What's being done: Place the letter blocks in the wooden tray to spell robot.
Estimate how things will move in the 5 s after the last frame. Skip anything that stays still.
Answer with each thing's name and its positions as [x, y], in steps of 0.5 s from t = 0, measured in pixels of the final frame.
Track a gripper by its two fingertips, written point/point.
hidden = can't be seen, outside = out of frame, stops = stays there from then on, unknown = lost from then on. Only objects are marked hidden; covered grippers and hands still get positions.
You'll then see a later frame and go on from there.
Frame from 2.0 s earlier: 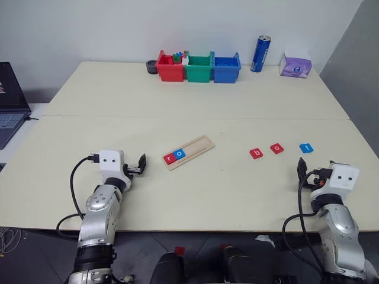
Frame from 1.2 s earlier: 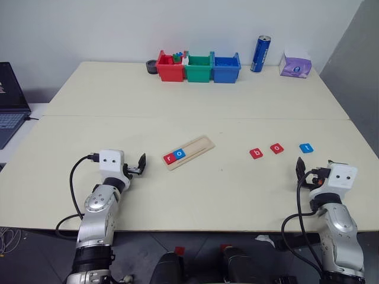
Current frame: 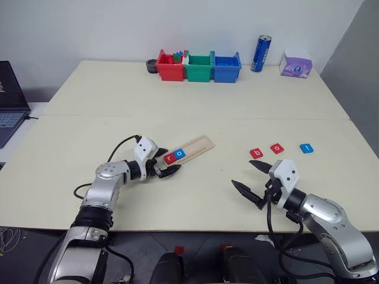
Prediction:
wooden tray: [188, 153] [189, 153] [189, 156] [215, 182] [220, 187] stops
red letter r block: [170, 159] [171, 159] [171, 162] [192, 180] [198, 183] [195, 185] [196, 187] stops
blue letter o block: [179, 154] [180, 154] [182, 157] [205, 180] [211, 184] [208, 185] stops
red letter b block: [256, 153] [256, 153] [256, 153] [260, 155] [260, 155] [257, 154] [257, 154] [257, 154] [256, 154] [260, 157] [266, 163]
left gripper: [168, 150]/[181, 166] [172, 149]/[184, 166] [174, 154]/[182, 170] [198, 172]/[200, 193] [204, 175]/[204, 198] [202, 176]/[202, 202] [198, 178]/[199, 203] [195, 178]/[196, 203] [187, 171]/[190, 196] [185, 172]/[188, 198] [187, 175]/[189, 202]
right gripper: [231, 180]/[249, 161] [229, 181]/[246, 161] [230, 185]/[246, 164] [243, 209]/[258, 185] [246, 209]/[261, 185] [245, 202]/[260, 178] [241, 183]/[259, 164] [240, 179]/[258, 162] [243, 164]/[263, 154] [250, 162]/[268, 154] [261, 166]/[272, 161]

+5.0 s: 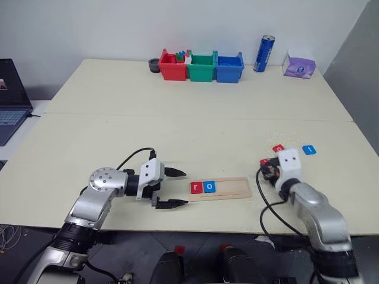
red letter b block: [266, 163] [273, 173] [274, 178] [275, 182] [272, 182] [256, 182] [236, 184] [226, 183] [222, 184] stops
left gripper: [187, 175]/[189, 202] [190, 174]/[192, 202] [192, 174]/[194, 201] [195, 173]/[195, 201] [196, 173]/[197, 201] [185, 173]/[187, 200] stops
right gripper: [261, 166]/[272, 161] [268, 179]/[278, 169] [268, 187]/[278, 171] [269, 195]/[278, 173] [268, 189]/[273, 176] [254, 188]/[258, 176] [235, 190]/[238, 177] [225, 190]/[227, 177] [223, 190]/[224, 177] [223, 197]/[222, 173] [230, 194]/[231, 179]

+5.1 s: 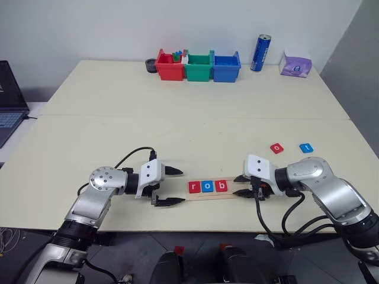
red letter o block: [277, 149] [277, 149] [277, 149] [277, 149] hidden [277, 148] [276, 155] [273, 181] [272, 183] stops
right gripper: [232, 193]/[233, 180] [230, 186]/[230, 184] [224, 187]/[224, 186] [224, 181]/[226, 178] [243, 157]/[251, 146] [268, 151]/[283, 141] [269, 157]/[281, 150] [265, 178]/[280, 174] [261, 169]/[285, 164] [263, 198]/[274, 177] [266, 192]/[272, 175]

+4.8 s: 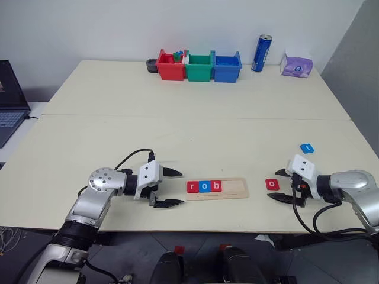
red letter o block: [272, 184] [268, 183] [240, 184] [232, 185] [228, 186] stops
blue letter t block: [307, 149] [307, 149] [307, 149] [307, 149] [307, 149] [307, 149] [307, 149] hidden [306, 148] [306, 152] [296, 166]
right gripper: [266, 195]/[274, 173] [265, 189]/[269, 177] [239, 191]/[240, 177] [231, 191]/[232, 178] [228, 193]/[228, 178] [227, 196]/[226, 174] [239, 185]/[244, 165] [268, 157]/[290, 149] [292, 147]/[313, 143] [298, 151]/[313, 148] [288, 166]/[302, 160]

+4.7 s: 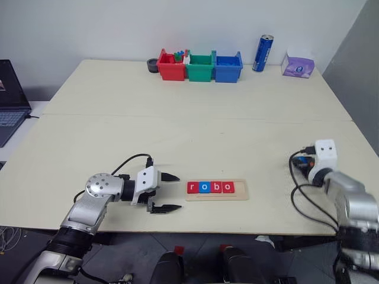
blue letter t block: [301, 160] [292, 169] [282, 178] [275, 183] [274, 183] [262, 183] [247, 185] [240, 186] stops
right gripper: [294, 160]/[307, 157] [284, 169]/[299, 162] [274, 179]/[291, 166] [270, 194]/[283, 174] [268, 193]/[275, 174] [261, 189]/[264, 177] [246, 191]/[248, 178] [241, 192]/[242, 179] [240, 191]/[240, 171] [241, 190]/[241, 169] [248, 188]/[248, 186]

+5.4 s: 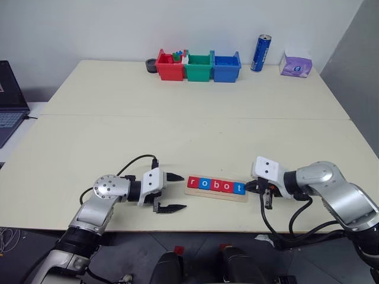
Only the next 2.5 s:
left gripper: [184, 179]/[187, 206] [185, 180]/[187, 206] [185, 179]/[188, 206] [185, 179]/[188, 206] [182, 175]/[186, 201] [178, 170]/[184, 195]
right gripper: [243, 188]/[244, 186] [240, 198]/[240, 196] [240, 209]/[240, 207] [239, 202]/[239, 200] [242, 201]/[244, 187] [246, 202]/[249, 172]

